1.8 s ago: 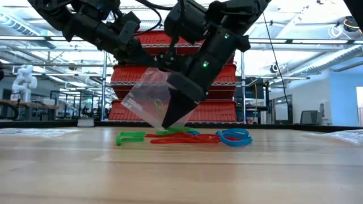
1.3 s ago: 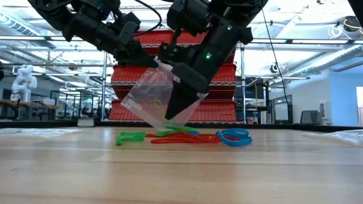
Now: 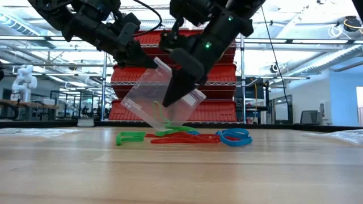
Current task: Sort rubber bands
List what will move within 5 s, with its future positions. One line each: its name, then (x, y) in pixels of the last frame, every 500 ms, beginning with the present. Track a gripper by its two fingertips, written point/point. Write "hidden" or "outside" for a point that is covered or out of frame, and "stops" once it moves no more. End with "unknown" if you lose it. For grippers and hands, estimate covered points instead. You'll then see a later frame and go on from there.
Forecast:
green rubber band: (180, 129) (180, 129) (180, 129) (180, 129) (181, 129) (181, 129) (172, 122) (167, 91) (173, 58) (180, 55) (184, 63)
robot's right gripper: (165, 105)/(165, 105) (166, 125)/(169, 122) (166, 128)/(166, 128) (161, 95)/(161, 95) (168, 121)/(169, 119) (169, 133)/(170, 130) (162, 122)/(162, 122) (160, 86)/(160, 86) (176, 39)/(176, 39) (179, 46)/(179, 46) (183, 59)/(183, 59)

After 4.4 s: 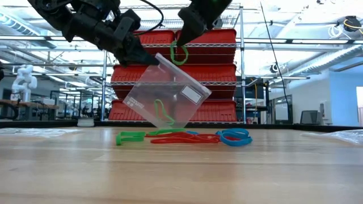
clear zip bag: (167, 93) (167, 93) (167, 92) (165, 92) (164, 91) (165, 90) (169, 90) (168, 92) (169, 90) (173, 84) (178, 79)
green rubber band: (164, 112) (163, 113) (161, 113) (158, 113) (158, 112) (160, 113) (163, 114) (160, 117) (164, 115) (174, 108) (184, 101)
green rubber band: (179, 53) (183, 61) (185, 67) (182, 69) (180, 72) (175, 76) (173, 80) (174, 84) (176, 85) (178, 85) (181, 86)
robot's left gripper: (158, 64)/(158, 64) (158, 62)/(158, 62) (158, 62)/(158, 62) (158, 62)/(158, 62) (159, 61)/(159, 61) (159, 60)/(159, 60) (159, 62)/(159, 62) (158, 62)/(158, 62) (158, 62)/(158, 62) (160, 59)/(160, 59) (164, 58)/(164, 58)
robot's right gripper: (178, 45)/(178, 45) (183, 54)/(183, 54) (180, 63)/(180, 63) (176, 71)/(176, 71) (171, 70)/(171, 70) (168, 70)/(171, 70) (179, 49)/(181, 51) (210, 71)/(210, 73) (203, 90)/(205, 91) (200, 71)/(200, 71) (204, 65)/(204, 65)

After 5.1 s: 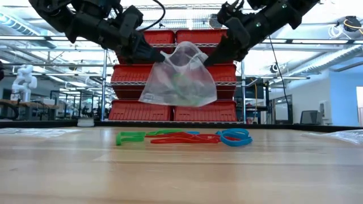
clear zip bag: (179, 78) (165, 81) (152, 86) (148, 89) (148, 89) (148, 89) (148, 90) (149, 88) (147, 88) (147, 87) (150, 86)
green rubber band: (186, 99) (162, 106) (143, 108) (138, 110) (138, 111) (139, 111) (139, 111) (141, 111) (137, 110) (137, 109) (142, 110)
green rubber band: (181, 86) (164, 92) (147, 97) (142, 99) (142, 100) (142, 100) (141, 103) (143, 103) (140, 103) (142, 103) (149, 105)
green rubber band: (165, 132) (165, 132) (165, 132) (165, 132) (165, 132) (165, 133) (162, 103) (154, 37) (163, 54) (165, 66) (163, 75)
robot's left gripper: (163, 60)/(163, 60) (152, 55)/(152, 55) (144, 54)/(144, 54) (141, 59)/(141, 59) (141, 59)/(141, 59) (141, 59)/(141, 59) (141, 60)/(141, 60) (142, 57)/(142, 57) stops
robot's right gripper: (204, 64)/(204, 65) (207, 62)/(207, 65) (174, 96)/(172, 95) (168, 131)/(166, 127) (161, 128)/(159, 125) (161, 137)/(160, 134) (157, 102)/(157, 102) (148, 34)/(148, 34) (163, 51)/(163, 51) (161, 70)/(161, 70) (157, 69)/(160, 68)

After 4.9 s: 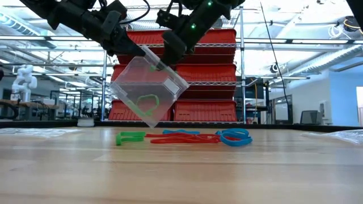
clear zip bag: (149, 87) (152, 85) (150, 87) (155, 84) (156, 95) (159, 92) (162, 90) stops
green rubber band: (140, 109) (147, 110) (142, 111) (149, 109) (149, 121) (153, 119) (157, 117) (156, 114) (157, 113) stops
green rubber band: (147, 104) (153, 106) (150, 108) (156, 105) (158, 118) (160, 116) (162, 113) (165, 110) stops
green rubber band: (162, 71) (166, 88) (163, 93) (168, 90) (168, 104) (172, 101) (176, 98) (177, 95) stops
green rubber band: (130, 138) (130, 138) (130, 138) (130, 138) (130, 138) (127, 121) (124, 104) (170, 39) (187, 53) (183, 53) (180, 57)
robot's left gripper: (143, 55)/(143, 55) (143, 55)/(143, 55) (143, 55)/(143, 55) (147, 52)/(147, 52) (152, 65)/(152, 65) (154, 59)/(154, 59) (154, 60)/(154, 60) (156, 56)/(156, 56) stops
robot's right gripper: (158, 69)/(159, 68) (163, 60)/(167, 59) (197, 71)/(198, 71) (187, 68)/(187, 68) (157, 115)/(155, 113) (140, 143)/(139, 139) (134, 102)/(134, 101) (183, 32)/(183, 32) (193, 49)/(193, 49) (189, 51)/(189, 51) (184, 60)/(184, 60)

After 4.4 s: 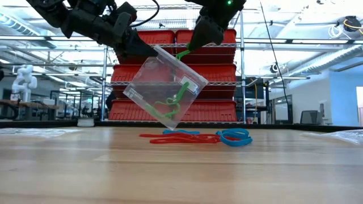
green rubber band: (184, 53) (180, 56) (177, 60) (175, 60) (174, 58) (173, 57) (173, 53) (178, 52) (182, 51) stops
robot's right gripper: (190, 49)/(190, 49) (186, 55)/(186, 55) (178, 67)/(178, 67) (178, 57)/(178, 57) (179, 57)/(179, 57) (175, 58)/(175, 58) (178, 49)/(178, 49) (189, 51)/(189, 51) (190, 47)/(190, 47) stops

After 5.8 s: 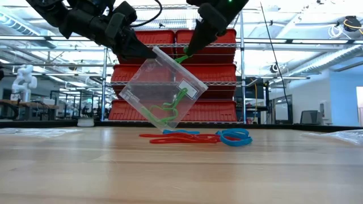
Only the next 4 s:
green rubber band: (183, 57) (178, 62) (177, 62) (171, 65) (177, 54) (184, 57) (183, 57) (176, 53) (179, 54)
robot's right gripper: (187, 54)/(187, 54) (182, 63)/(182, 63) (180, 61)/(180, 61) (175, 63)/(175, 63) (182, 45)/(182, 45) (191, 54)/(191, 54) (188, 52)/(188, 52) (181, 47)/(181, 47) (181, 51)/(181, 51)

